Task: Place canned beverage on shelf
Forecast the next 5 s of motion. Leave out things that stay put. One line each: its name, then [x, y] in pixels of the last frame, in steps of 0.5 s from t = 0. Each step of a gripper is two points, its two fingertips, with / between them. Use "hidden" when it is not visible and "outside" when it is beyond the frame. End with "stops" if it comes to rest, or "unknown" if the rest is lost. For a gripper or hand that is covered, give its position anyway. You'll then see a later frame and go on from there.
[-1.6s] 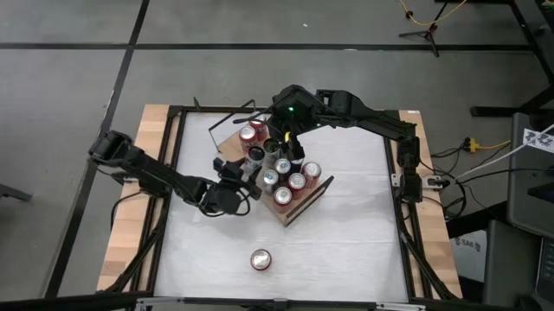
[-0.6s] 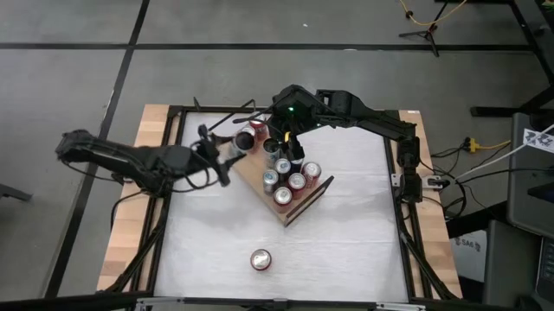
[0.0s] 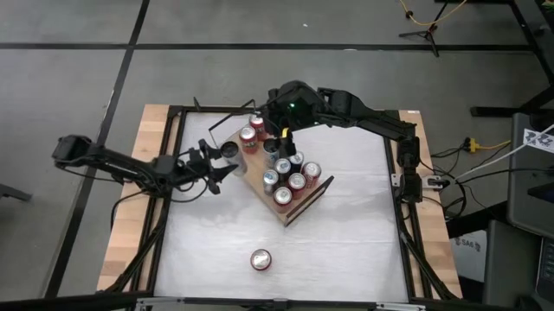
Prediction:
silver can with black top: [234, 159] [246, 162] [255, 164] stops
robot's left gripper: [233, 151]/[237, 163] [244, 154]/[248, 166] [254, 158]/[260, 169] [252, 159]/[258, 170] [251, 159]/[258, 169] [252, 160]/[259, 172] [253, 162]/[260, 174] [252, 161]/[261, 175] [252, 160]/[261, 175] stops
robot's right gripper: [261, 140]/[258, 118] [257, 137]/[254, 115] [258, 137]/[255, 115] [258, 137]/[255, 115] [258, 137]/[254, 115] [257, 137]/[254, 115] [257, 137]/[254, 115] [258, 137]/[254, 115] [259, 144]/[255, 122] [259, 150]/[255, 129] [259, 161]/[254, 142]

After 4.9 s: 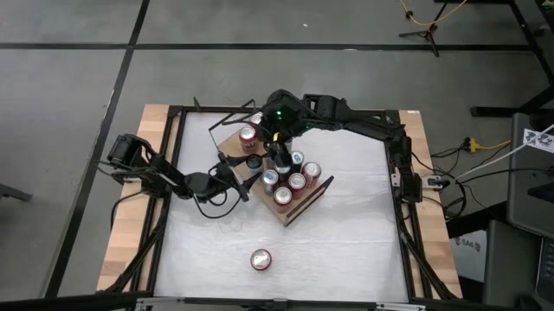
robot's left gripper: [251, 157]/[261, 173] [251, 156]/[261, 172] [248, 156]/[258, 173] [250, 160]/[259, 177] [250, 160]/[259, 177] [246, 161]/[257, 178] [241, 158]/[254, 174] [232, 163]/[243, 180] [230, 173]/[239, 192] [233, 197]/[236, 219] [237, 222]/[232, 244]
robot's right gripper: [259, 157]/[255, 137] [257, 171]/[250, 152] [256, 171]/[251, 152] [256, 171]/[252, 152] [260, 167]/[256, 148] [261, 164]/[258, 145] [261, 164]/[258, 145] [262, 167]/[258, 148] [262, 193]/[257, 172] [268, 249]/[262, 226] [280, 267]/[276, 245]

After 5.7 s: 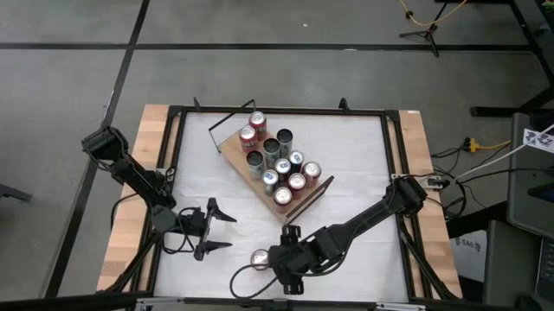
red soda can: [261, 260] [261, 260] [261, 260] [254, 256] [248, 253] stops
robot's left gripper: [237, 222]/[232, 244] [237, 222]/[232, 244] [237, 222]/[232, 244] [237, 222]/[232, 245] [234, 227]/[229, 249] [239, 227]/[236, 252] [248, 219]/[250, 243] [248, 232]/[247, 256] [247, 244]/[244, 267] [246, 241]/[244, 265] [247, 240]/[247, 263]
robot's right gripper: [278, 273]/[278, 251] [290, 295]/[288, 273] [279, 292]/[275, 271] [268, 280]/[261, 260] [267, 277]/[259, 258] [282, 271]/[273, 252] [295, 241]/[284, 223] [299, 235]/[288, 218] [297, 233]/[285, 216] stops

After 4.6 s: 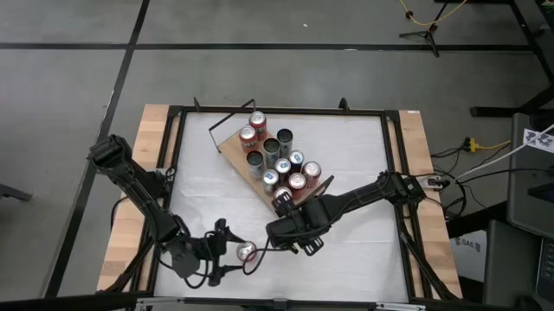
red soda can: [247, 252] [246, 251] [246, 251] [246, 251] [246, 251] [246, 252] [247, 253] [248, 253] [245, 250] [237, 232] [225, 203]
robot's left gripper: [246, 243]/[244, 266] [247, 240]/[247, 263] [245, 239]/[246, 263] [244, 240]/[244, 264] [243, 240]/[244, 263] [243, 239]/[244, 262] [247, 241]/[248, 263] [250, 241]/[251, 262] [250, 243]/[250, 261] [243, 226]/[243, 244] [224, 189]/[224, 207]

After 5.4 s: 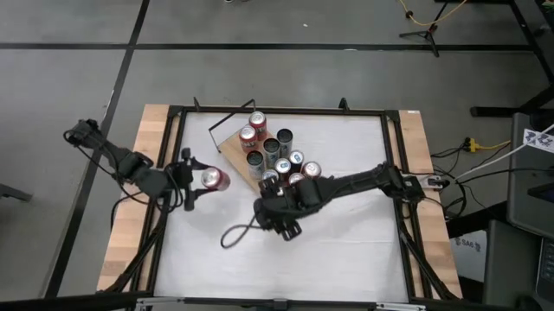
red soda can: [216, 179] [221, 163] [228, 155] [233, 152] stops
robot's left gripper: [216, 170]/[218, 187] [219, 153]/[224, 168] [225, 147]/[231, 161] [232, 145]/[237, 158] [234, 142]/[239, 157] [231, 139]/[239, 154] [228, 134]/[236, 149] [223, 129]/[232, 144] [220, 144]/[226, 155] [222, 153]/[226, 161] [224, 157]/[227, 164]
robot's right gripper: [273, 220]/[265, 200] [261, 203]/[255, 184] [258, 199]/[249, 180] [258, 198]/[249, 178] [259, 197]/[250, 179] [259, 197]/[250, 179] [258, 193]/[250, 174] [244, 175]/[239, 155] [235, 149]/[234, 128] [226, 138]/[227, 118] [228, 135]/[231, 117]

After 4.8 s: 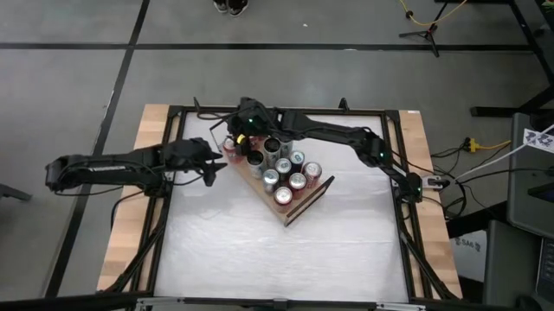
robot's left gripper: [223, 157]/[227, 165] [223, 157]/[227, 163] [223, 157]/[228, 163] [223, 156]/[228, 162] [223, 156]/[228, 162] [222, 153]/[227, 159] [218, 145]/[224, 151] [218, 148]/[223, 154] [221, 149]/[226, 155] [214, 140]/[221, 145] [219, 151]/[224, 157]
robot's right gripper: [227, 135]/[230, 116] [229, 135]/[232, 116] [226, 130]/[230, 111] [235, 137]/[238, 119] [231, 144]/[233, 127] [231, 147]/[233, 132] stops

